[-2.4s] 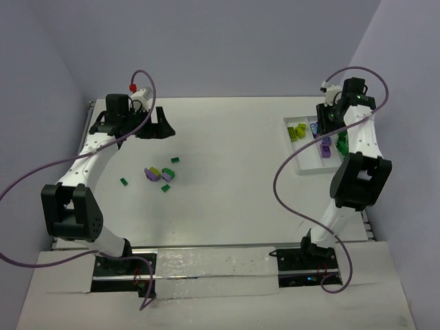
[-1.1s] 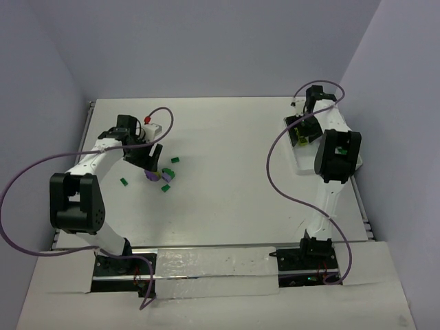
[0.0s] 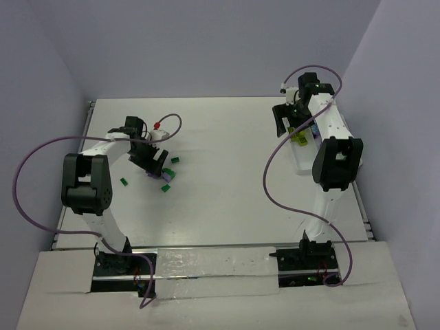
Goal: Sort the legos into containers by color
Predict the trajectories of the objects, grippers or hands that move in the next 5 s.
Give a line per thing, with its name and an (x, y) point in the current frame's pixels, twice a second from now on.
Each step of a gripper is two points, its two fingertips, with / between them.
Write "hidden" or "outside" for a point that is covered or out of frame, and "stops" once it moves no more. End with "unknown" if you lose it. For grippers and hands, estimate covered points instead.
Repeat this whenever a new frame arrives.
purple rounded lego: (152, 173) (151, 176) (152, 177) (154, 176) hidden hidden hidden hidden (204, 148) (201, 151) (200, 154)
lime green lego brick: hidden hidden hidden hidden (182, 151) (198, 158) (201, 159) (201, 159) (209, 149) (207, 150) (204, 153)
robot's left gripper: (146, 167)/(160, 175) (148, 169)/(159, 175) (147, 171)/(160, 178) (150, 169)/(161, 175) (180, 145)/(187, 156) (192, 152)/(199, 163) (194, 150)/(201, 162) (190, 146)/(201, 162) (184, 140)/(189, 148) (198, 152)/(200, 156) (202, 155)/(204, 158)
robot's right gripper: (278, 136)/(297, 132) (278, 137)/(297, 132) (274, 137)/(292, 131) (256, 137)/(273, 135) (212, 136)/(223, 137) (197, 147)/(208, 147) (195, 156)/(204, 157) (198, 159)/(201, 160) (211, 149)/(213, 150) (207, 154)/(208, 154) (205, 157)/(205, 157)

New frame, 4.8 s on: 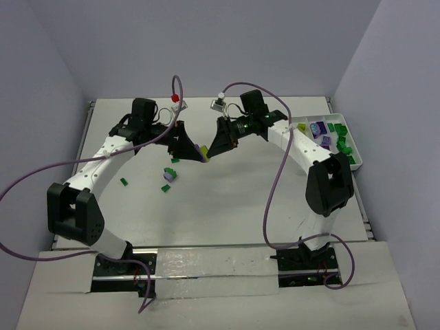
purple rounded lego: (200, 153) (200, 157) (195, 165) (192, 148) (194, 142) (196, 144) (194, 141) hidden hidden (232, 136) (329, 139)
lime green lego brick: (205, 153) (203, 154) (225, 139) (296, 131) (307, 152) (307, 153) hidden hidden hidden hidden (307, 153)
robot's left gripper: (201, 154)/(202, 157) (203, 156)/(203, 158) (199, 163)/(200, 165) (192, 143)/(197, 145) (193, 138)/(198, 140) (200, 147)/(203, 146) (194, 139)/(196, 133) (196, 135)/(196, 129) (194, 133)/(194, 126) (169, 120)/(172, 105) (160, 125)/(178, 124)
robot's right gripper: (206, 156)/(206, 156) (205, 157)/(205, 156) (227, 142)/(227, 141) (297, 136)/(303, 135) (302, 153)/(313, 152) (264, 131)/(281, 126) (204, 139)/(216, 126) (189, 137)/(200, 125) (186, 133)/(190, 129) (224, 140)/(228, 137) (323, 138)/(329, 137)

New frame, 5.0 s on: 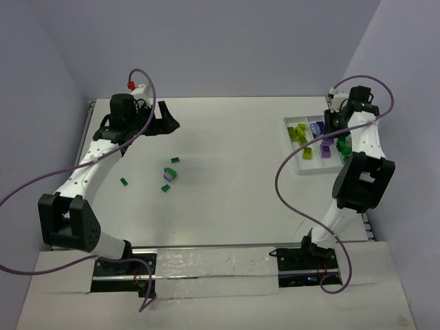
purple rounded lego: (329, 139) (326, 137) (323, 135) (321, 137) stops
large green lego brick: (170, 173) (170, 173) (170, 173) (170, 173) (170, 173) (170, 173) (171, 173) (179, 171) (196, 165) (203, 167) (210, 170)
robot's left gripper: (160, 126)/(178, 124) (157, 129)/(176, 131) (154, 135)/(173, 135) (152, 137)/(169, 139) (155, 159)/(169, 164) (161, 172)/(173, 177) (165, 175)/(174, 179) (168, 174)/(175, 177) (191, 162)/(195, 168) (204, 167)/(207, 174) (205, 167)/(209, 174)
robot's right gripper: (324, 138)/(329, 137) (326, 133)/(331, 133) (318, 135)/(324, 135) (309, 137)/(326, 138) (283, 115)/(301, 112) (279, 121)/(296, 119) (278, 120)/(295, 118) (273, 121)/(289, 120) (222, 159)/(232, 164) (210, 163)/(217, 166) (208, 167)/(211, 169)

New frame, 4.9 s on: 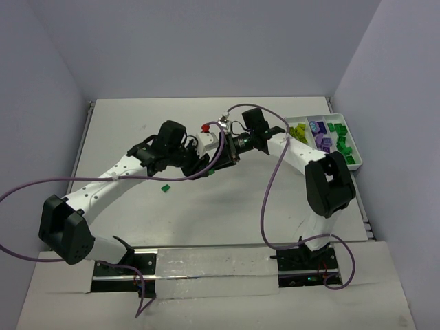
large green lego brick: (210, 170) (212, 168) (256, 146) (327, 128) (339, 139) (345, 146) stops
light purple square lego: hidden hidden hidden hidden hidden (211, 155) (205, 151) (197, 140) (193, 139) (192, 138) (221, 137)
robot's left gripper: (205, 167)/(209, 174) (204, 168)/(208, 175) (202, 172)/(206, 179) (206, 159)/(210, 165) (208, 151)/(212, 157) (208, 151)/(213, 156) (202, 147)/(206, 150) (196, 140)/(198, 137) (195, 140)/(195, 134) (195, 139)/(194, 132) (185, 137)/(186, 122)
robot's right gripper: (208, 167)/(211, 169) (208, 168)/(210, 170) (240, 148)/(242, 151) (331, 130)/(338, 131) (344, 145)/(352, 144) (343, 149)/(353, 148) (326, 140)/(346, 136) (234, 136)/(246, 123) (199, 145)/(208, 130) (191, 138)/(194, 133) (215, 144)/(218, 139)

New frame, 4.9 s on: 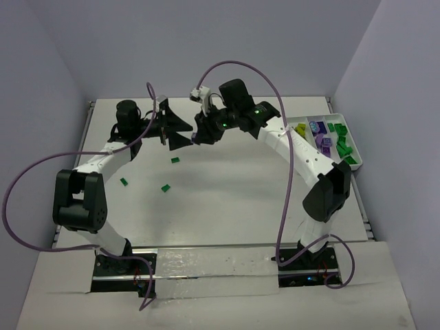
light purple square lego: (195, 138) (294, 133) (326, 144) (334, 155) (334, 162) hidden hidden hidden hidden hidden hidden
small flat green lego: (124, 181) (124, 181) (124, 181) (124, 181) (124, 181) (124, 181) (124, 181) (133, 180) (162, 149) (189, 129) (206, 129)
robot's left gripper: (193, 141)/(192, 128) (165, 123)/(179, 117) (150, 133)/(168, 134) (144, 138)/(163, 141) (122, 158)/(142, 159) (116, 179)/(134, 175) (120, 182)/(132, 179) (126, 178)/(128, 178) (162, 147)/(164, 147) (184, 127)/(185, 125) (193, 126)/(194, 124)
robot's right gripper: (196, 141)/(199, 136) (292, 135)/(297, 133) (327, 149)/(333, 148) (331, 153)/(339, 152) (317, 149)/(334, 145) (281, 138)/(300, 131) (279, 140)/(298, 134) (270, 139)/(288, 134) (228, 141)/(242, 136) (190, 137)/(205, 129) (192, 134)/(199, 131)

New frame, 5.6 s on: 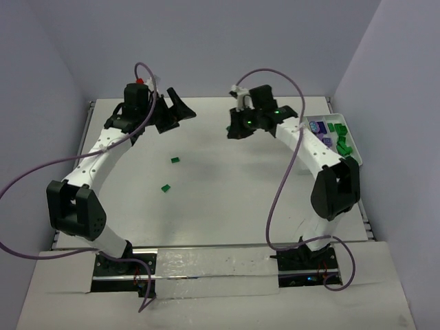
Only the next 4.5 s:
small flat green lego: (228, 129) hidden hidden hidden hidden hidden hidden hidden hidden (346, 143)
small flat green lego: (175, 160) (175, 160) (175, 160) (175, 160) (175, 160) (175, 160) (175, 160) (175, 160) (176, 162) (201, 155)
robot's left gripper: (180, 124)/(195, 114) (166, 126)/(186, 126) (165, 134)/(185, 136) (165, 132)/(185, 134) (163, 133)/(183, 136) (158, 151)/(173, 155) (166, 159)/(175, 167) (172, 156)/(176, 164) (175, 159)/(176, 162) (201, 150)/(202, 153)
robot's right gripper: (229, 136)/(230, 135) (305, 139)/(307, 139) (341, 140)/(344, 140) (345, 143)/(348, 143) (341, 146)/(355, 144) (305, 126)/(324, 121) (280, 135)/(298, 131) (278, 133)/(296, 129) (273, 133)/(290, 130) (227, 147)/(238, 149)

